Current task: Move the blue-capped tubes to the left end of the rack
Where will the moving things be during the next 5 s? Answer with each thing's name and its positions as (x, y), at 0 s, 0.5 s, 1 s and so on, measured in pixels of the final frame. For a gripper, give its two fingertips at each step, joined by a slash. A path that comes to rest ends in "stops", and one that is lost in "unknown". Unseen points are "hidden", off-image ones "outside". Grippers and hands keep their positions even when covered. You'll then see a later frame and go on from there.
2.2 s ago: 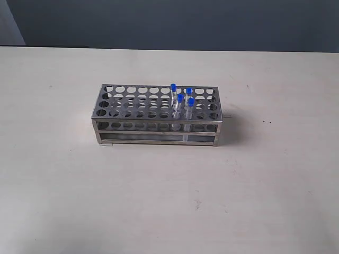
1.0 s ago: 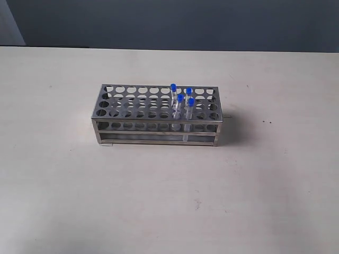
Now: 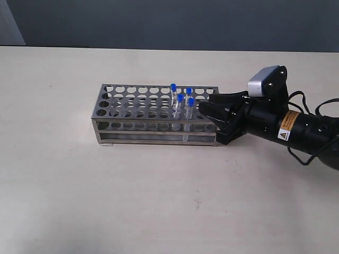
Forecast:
blue-capped clear tube: (188, 120) (188, 120) (188, 120) (188, 120) (189, 119) (192, 99) (171, 50) (148, 53) (127, 69) (106, 86) (107, 88)
robot's right gripper: (199, 107)/(210, 98) (185, 110)/(194, 100) (184, 109)/(194, 100) (185, 108)/(193, 101) (187, 105)/(191, 102) (190, 85)/(195, 81) (181, 33)/(187, 29) (101, 38)/(107, 34) (96, 56)/(101, 52) (100, 72)/(105, 68) (98, 74)/(108, 68)

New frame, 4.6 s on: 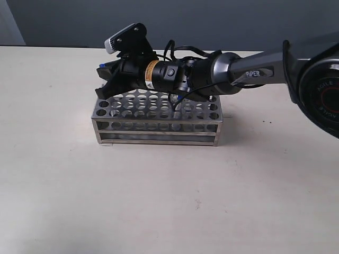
blue-capped clear tube: (106, 86) (108, 89) (109, 92) (110, 95) stops
blue-capped clear tube: (188, 109) (188, 109) (188, 109) (188, 109) (188, 109) (188, 107) (190, 98) (192, 88) (161, 52) (119, 55) (105, 77)
robot's right gripper: (100, 72)/(105, 68) (101, 72)/(111, 66) outside (187, 70)/(199, 64) (184, 77)/(200, 70) (183, 80)/(199, 73) (183, 97)/(197, 90) (188, 91)/(194, 88) (180, 26)/(187, 23) (98, 54)/(105, 49) (99, 63)/(105, 58)

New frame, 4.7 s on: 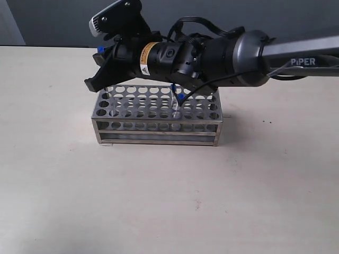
blue-capped clear tube: (104, 72) (105, 81) (107, 90) (108, 100) (108, 106) stops
blue-capped clear tube: (177, 113) (177, 113) (177, 113) (177, 113) (177, 113) (177, 113) (177, 113) (177, 110) (177, 89) (127, 43) (95, 89)
robot's right gripper: (96, 58)/(102, 54) (99, 63)/(105, 59) (100, 78)/(106, 74) (99, 90)/(106, 85) (102, 60)/(115, 53) (162, 62)/(175, 55) (174, 90)/(188, 82) (170, 104)/(189, 93) (176, 96)/(182, 93) (121, 29)/(129, 24) (86, 77)/(92, 72)

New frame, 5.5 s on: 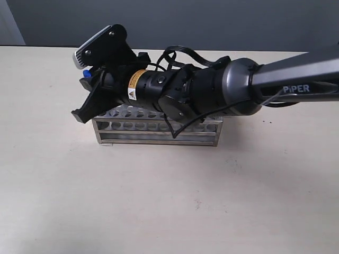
blue-capped clear tube: (94, 93) (99, 80) (101, 82) (100, 84) (98, 92) (103, 106) (104, 112) stops
blue-capped clear tube: (175, 105) (175, 105) (175, 105) (175, 105) (175, 105) (175, 105) (175, 105) (175, 105) (175, 104) (175, 103) (148, 42)
robot's right gripper: (84, 83)/(90, 77) (89, 67)/(95, 62) (93, 70)/(99, 65) (90, 73)/(96, 68) (90, 84)/(96, 79) (91, 97)/(100, 89) (98, 56)/(114, 45) (165, 57)/(182, 47) (157, 83)/(177, 72) (168, 91)/(173, 88) (131, 27)/(138, 24)

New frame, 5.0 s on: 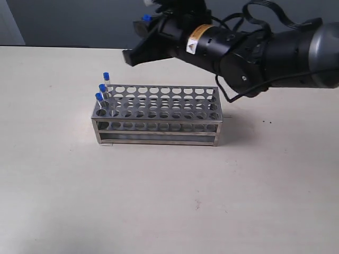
blue-capped clear tube: (148, 42) (97, 80) (96, 89) (94, 96) (96, 97) (101, 105) (103, 114) (106, 118) stops
robot's right gripper: (131, 27)/(138, 24) (81, 66)/(88, 61) (83, 81)/(89, 76) (78, 84)/(84, 80) (84, 88)/(90, 83) (89, 94)/(95, 90) (86, 105)/(102, 92) (120, 3)/(120, 3) (325, 48)/(325, 48) outside outside

